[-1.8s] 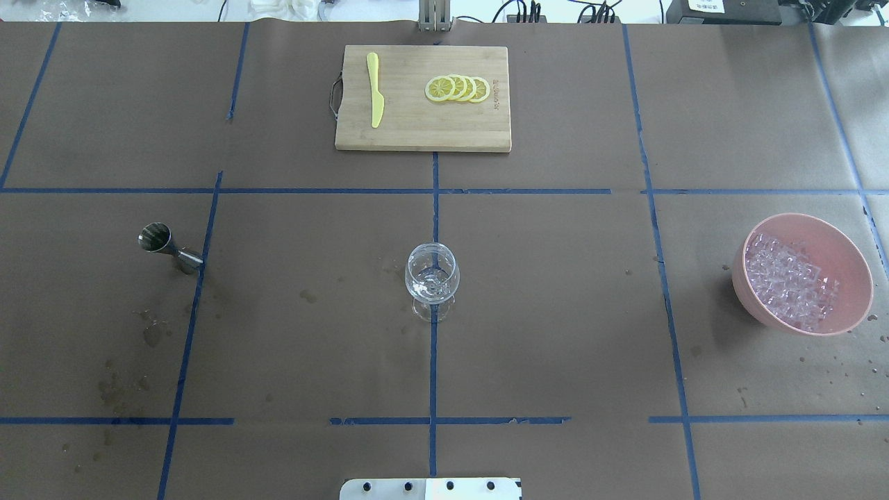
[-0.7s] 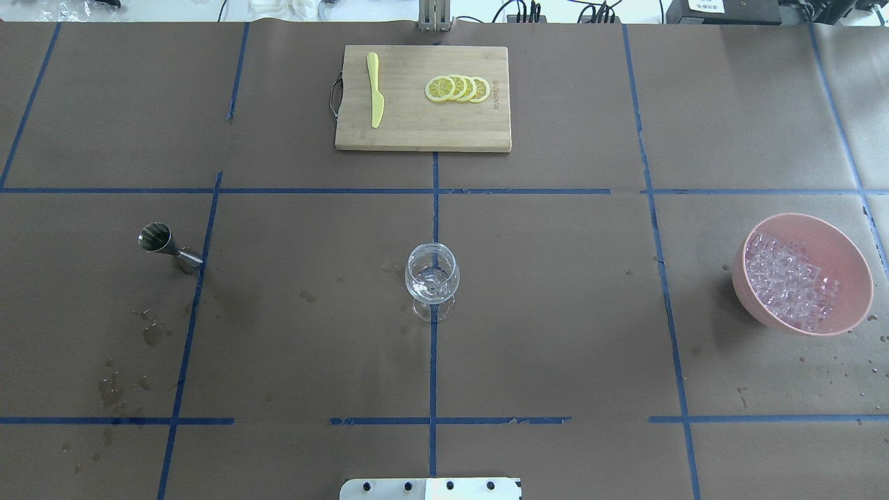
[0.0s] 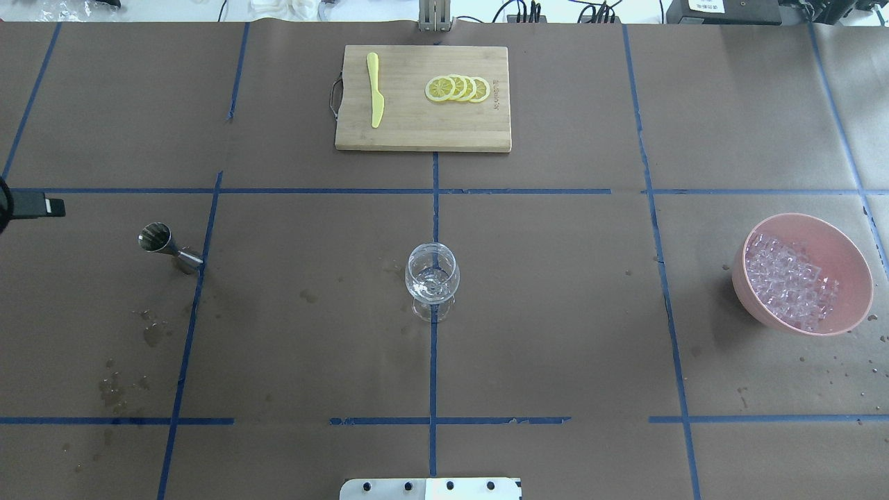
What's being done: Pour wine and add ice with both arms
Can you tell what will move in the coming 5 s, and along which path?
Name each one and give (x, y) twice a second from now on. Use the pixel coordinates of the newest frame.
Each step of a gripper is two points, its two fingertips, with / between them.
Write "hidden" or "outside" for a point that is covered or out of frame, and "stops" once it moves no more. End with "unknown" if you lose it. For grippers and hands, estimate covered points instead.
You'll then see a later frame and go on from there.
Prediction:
steel jigger: (169, 246) (169, 246) (169, 246) (169, 246) (169, 246) (169, 246) (169, 246) (172, 237) (174, 196) (218, 171) (265, 148)
robot's left gripper: (1, 214)/(59, 208) (70, 263)/(129, 259) (99, 279)/(158, 277) (126, 262)/(181, 260) (156, 250)/(205, 248) (160, 248)/(203, 246) (162, 246)/(198, 244) (172, 235)/(184, 235) (175, 193)/(188, 193) (238, 158)/(252, 159) (277, 139)/(291, 141)
robot's right gripper: outside outside outside outside outside outside outside outside outside outside (878, 170)/outside

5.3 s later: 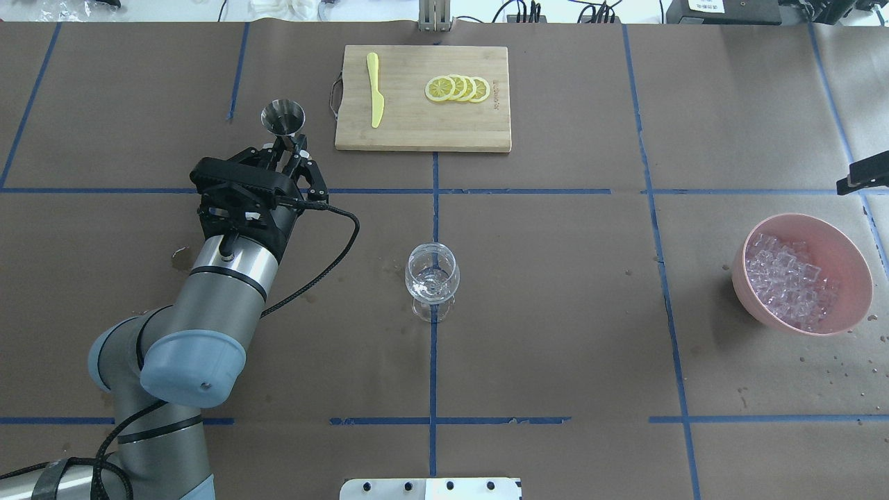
steel jigger: (290, 135) (310, 146) (332, 166) (353, 200) (373, 229) (392, 254) (394, 250) (385, 241) (377, 232) (373, 226) (372, 221)
robot's left gripper: (286, 134)/(301, 137) (308, 139)/(323, 143) (330, 172)/(344, 177) (347, 201)/(361, 207) (364, 234)/(377, 241) (378, 243)/(390, 252) (384, 235)/(393, 246) (375, 222)/(382, 232) (371, 215)/(376, 225) (368, 207)/(371, 217) (368, 202)/(369, 211)
robot's right gripper: (842, 189)/outside (799, 219)/(852, 229) (785, 244)/(840, 253) (772, 250)/(826, 258) (763, 252)/(817, 261) stops

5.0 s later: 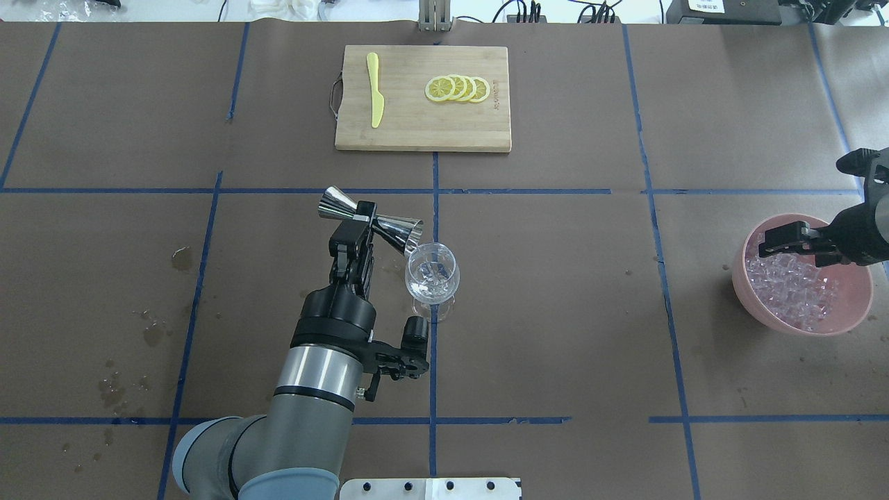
steel jigger: (372, 221) (376, 221) (366, 208) (347, 187) (338, 177) (324, 177) (303, 179) (288, 180) (287, 177) (285, 171) (283, 165)
robot's left gripper: (368, 202)/(369, 211) (373, 203)/(373, 212) (362, 188)/(365, 198) (340, 167)/(345, 177) (323, 154)/(333, 164) (310, 169)/(323, 177) (277, 170)/(291, 177) (273, 169)/(287, 176) (272, 166)/(286, 173) (271, 160)/(285, 168) (268, 153)/(282, 161)
robot's right gripper: (761, 252)/(814, 261) (761, 251)/(814, 260) (763, 252)/(816, 259) (777, 262)/(831, 265) (782, 270)/(836, 273) (778, 276)/(833, 278) (770, 284)/(824, 285) (767, 292)/(820, 293) (767, 296)/(817, 297) (765, 302)/(814, 302) (764, 308)/(808, 309)

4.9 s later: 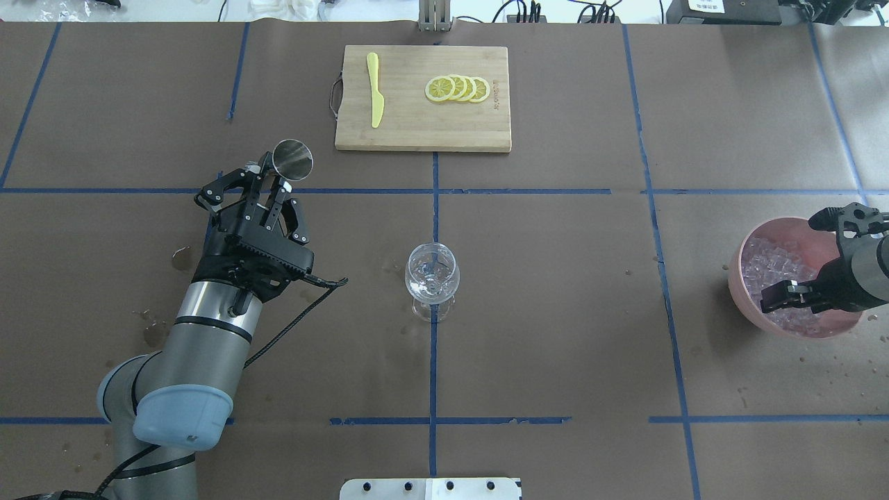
steel jigger: (283, 165) (283, 164) (283, 164) (283, 164) (284, 165) (280, 169) (252, 180) (208, 194) (173, 205) (151, 214) (148, 222)
clear ice cube: (775, 307) (775, 307) (775, 307) (775, 306) (782, 292) (790, 271) (787, 245) (766, 216) (725, 185) (681, 169) (629, 174)
robot's left gripper: (268, 154)/(282, 162) (269, 152)/(282, 160) (269, 152)/(283, 160) (269, 152)/(283, 160) (270, 153)/(284, 161) (270, 156)/(283, 164) (247, 171)/(260, 178) (192, 190)/(206, 196) (164, 207)/(178, 210) (159, 215)/(172, 216) (152, 225)/(165, 225)
robot's right gripper: (764, 308)/(809, 308) (765, 309)/(805, 309) (772, 310)/(795, 310) (772, 309)/(795, 309) (776, 294)/(799, 294) (785, 269)/(808, 270) (782, 241)/(805, 243) (763, 217)/(785, 218) (724, 183)/(746, 187) (653, 157)/(673, 166) (591, 168)/(611, 178)

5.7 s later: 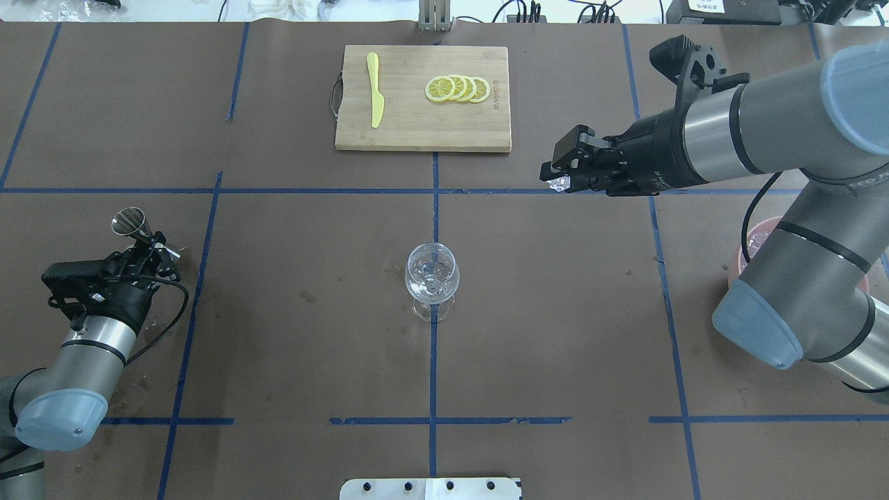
steel jigger: (143, 233) (148, 237) (157, 244) (161, 255) stops
clear ice cube: (558, 182) (550, 187) (542, 193) (531, 198) (516, 207) (493, 223) (462, 242) (429, 260) (427, 258) (430, 270) (431, 275)
robot's left gripper: (149, 234)/(161, 233) (153, 239)/(165, 238) (163, 244)/(175, 243) (164, 245)/(180, 245) (147, 250)/(191, 248) (144, 256)/(197, 257) (135, 267)/(189, 270) (131, 270)/(185, 273) (129, 271)/(184, 275) (128, 271)/(183, 275) (110, 268)/(166, 277)
robot's right gripper: (543, 174)/(564, 185) (534, 179)/(555, 189) (526, 186)/(548, 195) (514, 190)/(536, 199) (497, 200)/(520, 209) (478, 213)/(501, 221) (444, 239)/(468, 245) (416, 253)/(441, 258) (414, 249)/(439, 255) (404, 243)/(461, 256) (422, 235)/(480, 249)

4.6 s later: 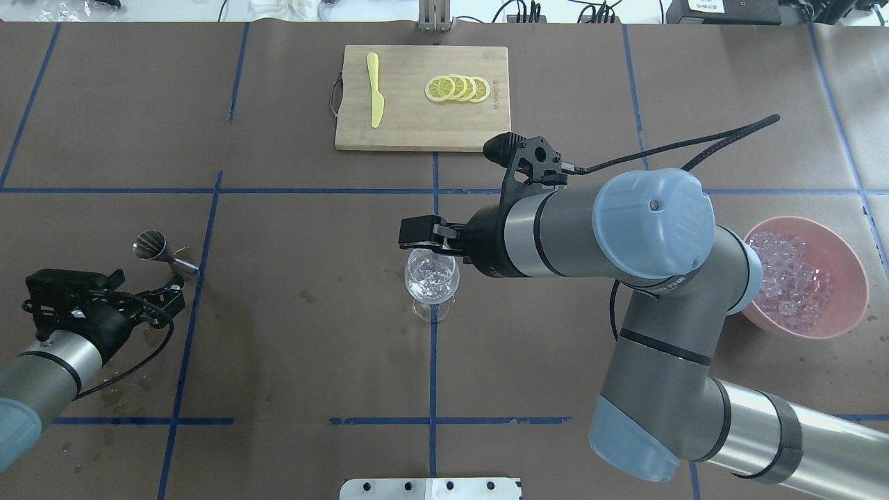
robot's left gripper: (125, 272)/(180, 277) (108, 266)/(164, 276) (84, 239)/(144, 253) (67, 185)/(130, 197) (49, 121)/(119, 138) outside/(21, 89) outside outside outside outside outside
robot's right gripper: (405, 242)/(463, 256) (427, 233)/(485, 247) (477, 201)/(537, 214) (559, 182)/(619, 181) (658, 167)/(715, 153) (783, 143)/(834, 130) outside outside outside outside outside

